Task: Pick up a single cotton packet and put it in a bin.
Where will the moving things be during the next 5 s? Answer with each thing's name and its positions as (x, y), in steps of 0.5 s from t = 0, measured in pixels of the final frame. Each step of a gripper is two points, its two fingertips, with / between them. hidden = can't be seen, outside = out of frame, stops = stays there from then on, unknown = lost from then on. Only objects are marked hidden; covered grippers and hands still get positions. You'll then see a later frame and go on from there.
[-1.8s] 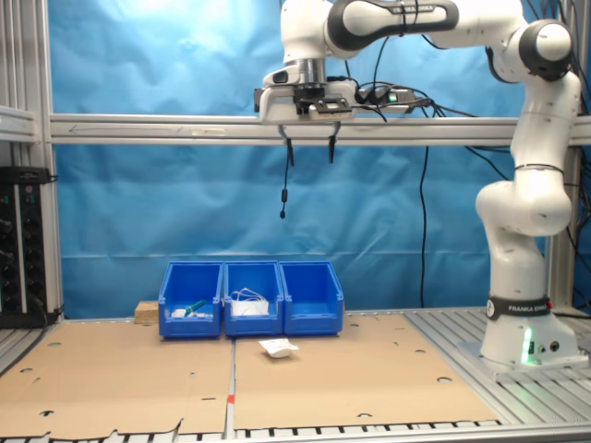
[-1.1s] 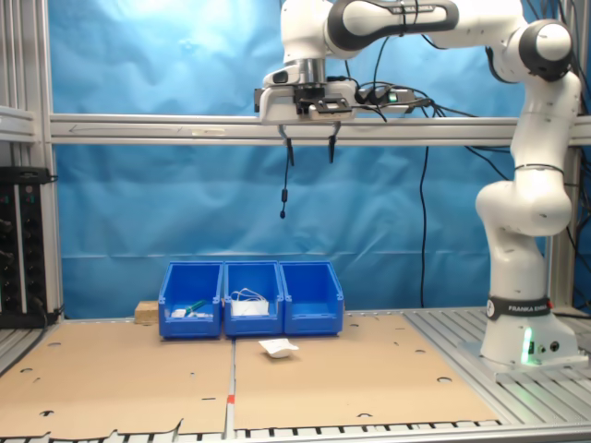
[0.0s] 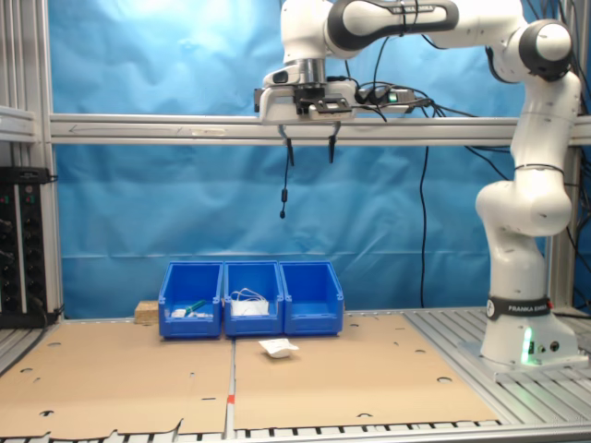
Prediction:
gripper: (293, 166)/(330, 164) (293, 166)/(330, 164) (293, 166)/(330, 164) (293, 166)/(330, 164) (293, 166)/(330, 164) (286, 166)/(323, 164) (270, 185)/(307, 181) (262, 204)/(298, 199) (264, 216)/(300, 211) (264, 230)/(300, 225) (270, 270)/(305, 263)

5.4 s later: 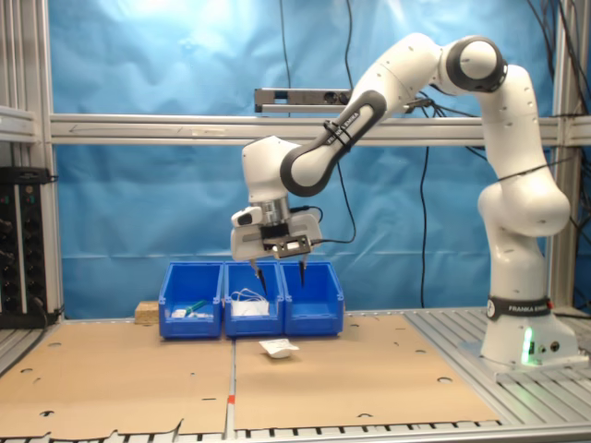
gripper: (267, 293)/(302, 286) (258, 313)/(293, 308) (259, 330)/(294, 325) (261, 346)/(296, 341) (265, 353)/(299, 348) stops

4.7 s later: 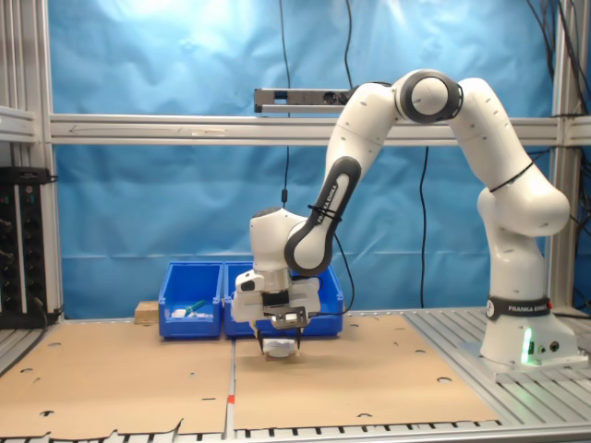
white cotton packet: (279, 348) (279, 348) (279, 344) (278, 344) (278, 343) (276, 331) (272, 302) (282, 286) (293, 277) (300, 271) (303, 268)
gripper: (264, 352)/(298, 348) (264, 352)/(298, 348) (272, 351)/(291, 349) (279, 350)/(283, 349) (279, 350)/(283, 349) (277, 341)/(282, 340) (271, 312)/(276, 312) (281, 294)/(286, 294) (292, 285)/(296, 285) (299, 278)/(303, 277) (302, 276)/(306, 275)

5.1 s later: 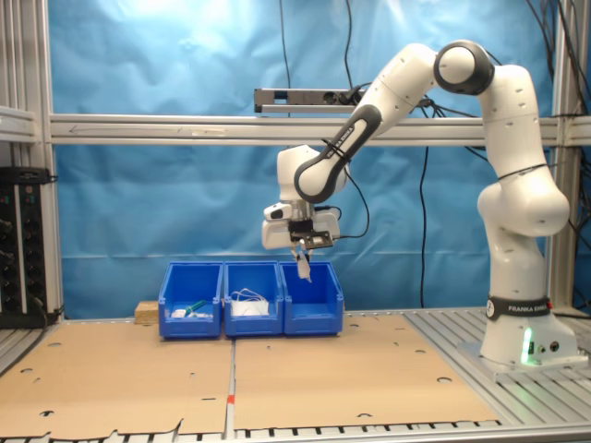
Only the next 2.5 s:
white cotton packet: (304, 268) (304, 268) (305, 268) (306, 299) (302, 299) (298, 300)
gripper: (303, 276)/(306, 275) (303, 275)/(307, 275) (303, 275)/(307, 275) (303, 275)/(307, 275) (292, 277)/(318, 273) (290, 277)/(320, 273)

